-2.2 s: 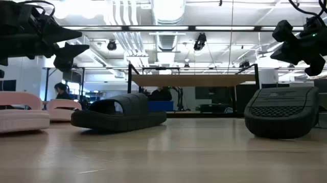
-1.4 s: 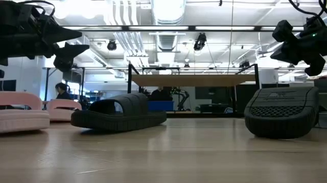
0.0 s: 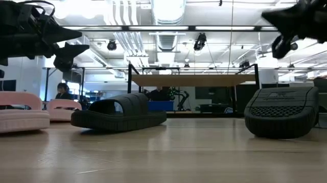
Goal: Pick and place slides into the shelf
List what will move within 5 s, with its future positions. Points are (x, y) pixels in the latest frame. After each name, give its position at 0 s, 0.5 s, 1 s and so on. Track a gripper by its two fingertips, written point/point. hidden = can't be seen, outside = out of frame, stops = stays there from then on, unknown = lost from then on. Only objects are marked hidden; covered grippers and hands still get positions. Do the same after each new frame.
black slide sandal: (282, 112) (282, 112) (282, 112) (282, 112) (282, 112) (282, 112) (282, 112) (282, 111) (283, 112) (290, 112) (295, 110)
robot's right gripper: (262, 14)/(262, 14) outside outside (232, 24)/(233, 26) (270, 41)/(274, 48) (269, 59)/(270, 64) (258, 80)/(251, 85) (269, 88)/(259, 93) (272, 99)/(262, 105) (283, 92)/(278, 96) (276, 76)/(276, 76)

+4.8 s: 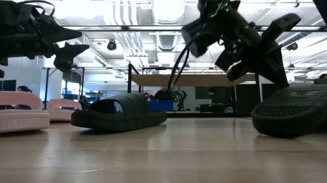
black slide sandal: (295, 110) (294, 110) (294, 110) (295, 112) (275, 113) (240, 114) (220, 115) (223, 116) (225, 116) stops
robot's left gripper: (87, 51)/(81, 41) (87, 51)/(81, 41) (87, 51)/(81, 41) (87, 51)/(81, 41) (87, 51)/(81, 41) (87, 51)/(81, 41) (87, 51)/(81, 41) (86, 40)/(80, 26) (85, 27)/(79, 11) (80, 12)/outside (92, 8)/outside
robot's right gripper: (285, 85)/(285, 85) (275, 54)/(275, 54) outside outside (312, 94)/(318, 93) (240, 97)/(246, 98) (216, 99)/(221, 100) (218, 100)/(223, 101) (222, 100)/(227, 101) (224, 101)/(229, 102) (225, 101)/(230, 102)

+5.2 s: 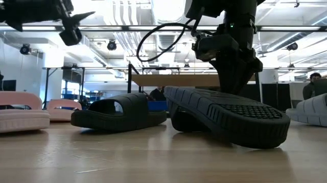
black slide sandal: (226, 116) (226, 116) (226, 116) (226, 116) (220, 113) (210, 106) (157, 105) (141, 109) (128, 113) (123, 115) (123, 115)
black slide sandal: (119, 113) (119, 113) (119, 113) (119, 113) (117, 114) (114, 114) (113, 114) (108, 113) (103, 113) stops
robot's left gripper: (98, 16)/(94, 2) (102, 17)/(102, 16) (115, 29)/(115, 29) (148, 61)/(148, 61) (166, 81)/(166, 81) (154, 97)/(154, 97) (155, 92)/(155, 92) (139, 64)/(139, 64) (122, 60)/(122, 60) (111, 70)/(111, 70) (73, 33)/(73, 33)
robot's right gripper: (226, 101)/(231, 102) (227, 101)/(233, 102) (242, 103)/(247, 103) (230, 104)/(232, 104) (234, 118)/(235, 118) (198, 89)/(199, 90) (171, 50)/(171, 51) (211, 75)/(212, 76) (164, 78)/(165, 79) (200, 81)/(201, 83) (195, 56)/(198, 60)

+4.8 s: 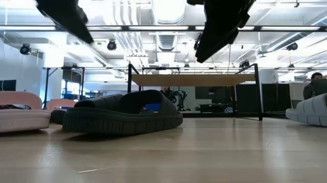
black slide sandal: (123, 115) (123, 115) (123, 115) (127, 111) (135, 100) (144, 80) (153, 58) (154, 66) (152, 68) (152, 69) (155, 69)
robot's left gripper: (91, 42)/(91, 42) (52, 16)/(52, 16) (43, 19)/(43, 19) (42, 21)/(42, 21) (41, 28)/(41, 28) (47, 23)/(47, 23) (66, 15)/(66, 15) (69, 10)/(69, 10) (68, 9)/(68, 9) (67, 10)/(67, 10) (67, 12)/(67, 12)
robot's right gripper: (198, 57)/(199, 61) (155, 49)/(164, 60) (137, 87)/(150, 86) (148, 109)/(156, 102) (157, 101)/(157, 101) (150, 18)/(150, 18) (154, 54)/(154, 54) (154, 63)/(154, 63) (154, 70)/(155, 68) (157, 70)/(160, 67) (163, 57)/(168, 55)

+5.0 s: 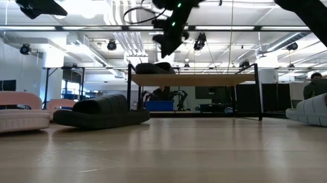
black slide sandal: (155, 69) (153, 69) (150, 69) stops
black slide sandal: (102, 113) (102, 113) (102, 113) (102, 113) (102, 113) (102, 113) (102, 113) (102, 113) (102, 113) (108, 113) (133, 113)
robot's left gripper: (67, 12)/(67, 12) (66, 13)/(66, 13) (66, 13)/(66, 13) (66, 14)/(66, 14) (66, 14)/(66, 14) (65, 15)/(65, 15) (53, 28)/(53, 28) (54, 56)/(52, 50) (60, 72)/(54, 68) (72, 104)/(71, 106) (122, 94)/(121, 93)
robot's right gripper: (163, 57)/(168, 55) (181, 69)/(181, 69) (171, 77)/(171, 77) (165, 77)/(165, 77) (168, 78)/(169, 78) (170, 65)/(170, 65) (169, 19)/(169, 19) (172, 4)/(176, 8) outside/(223, 8) (235, 12)/(249, 21) (239, 17)/(251, 24)

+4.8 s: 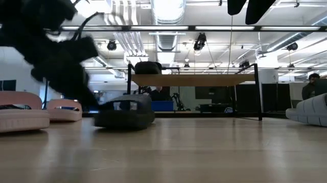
black slide sandal: (125, 113) (145, 113) (145, 113) (133, 115) (124, 116) (127, 115) (130, 115) (135, 115) (140, 115) stops
robot's left gripper: (99, 107)/(98, 107) (115, 85)/(114, 84) (120, 94)/(120, 95) (139, 84)/(138, 83) (119, 89)/(117, 88) (96, 120)/(94, 120) (108, 116)/(105, 115) (102, 110)/(99, 109) (68, 82)/(65, 81) (65, 50)/(64, 48) (64, 51)/(62, 48)
robot's right gripper: (236, 15)/(249, 23) (241, 17)/(253, 23) (250, 26)/(260, 30) (251, 27)/(262, 30) (251, 28)/(263, 31) (250, 28)/(261, 32) (237, 32)/(249, 36) (195, 33)/(204, 38) (176, 40)/(186, 43) (155, 69)/(164, 66) (149, 88)/(159, 83)

